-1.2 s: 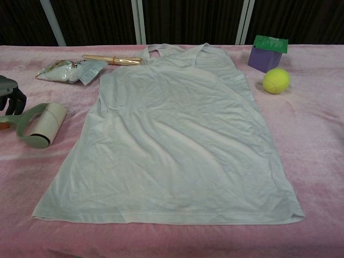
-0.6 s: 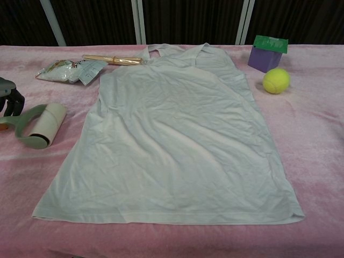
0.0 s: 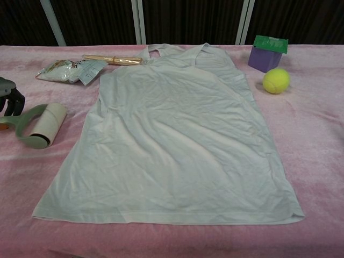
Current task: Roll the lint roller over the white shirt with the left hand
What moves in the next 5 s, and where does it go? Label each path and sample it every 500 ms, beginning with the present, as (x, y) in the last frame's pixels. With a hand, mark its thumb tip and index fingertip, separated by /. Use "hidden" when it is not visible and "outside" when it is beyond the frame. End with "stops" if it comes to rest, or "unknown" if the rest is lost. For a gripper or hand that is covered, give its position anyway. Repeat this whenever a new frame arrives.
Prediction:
green lint roller: (28, 125) (20, 114) (37, 94) (66, 92) (96, 95) (113, 99) (132, 97) (151, 97) (150, 98) (112, 100) (102, 99)
left robot hand: (8, 127)/(15, 118) (2, 115)/(3, 107) (18, 98)/(17, 90) (51, 94)/(49, 85) (88, 93)/(84, 84) (103, 102)/(100, 91) (124, 98)/(120, 88) (142, 99)/(138, 88) (140, 101)/(137, 90) (102, 102)/(99, 92) (93, 99)/(90, 89)

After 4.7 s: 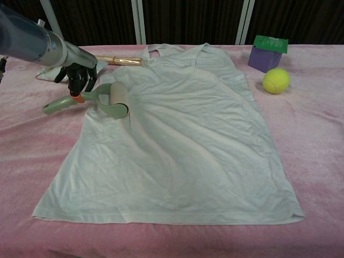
green lint roller: (92, 101) (112, 98) (146, 99) (160, 101) (131, 102) (102, 100) (71, 92) (44, 98) (37, 115) stops
left robot hand: (83, 102)/(80, 91) (104, 98)/(101, 88) (138, 99)/(136, 89) (151, 103)/(150, 93) (122, 102)/(120, 92) (93, 99)/(91, 88) (59, 93)/(57, 82) (26, 100)/(24, 90) (19, 118)/(19, 108) (7, 119)/(47, 85) outside

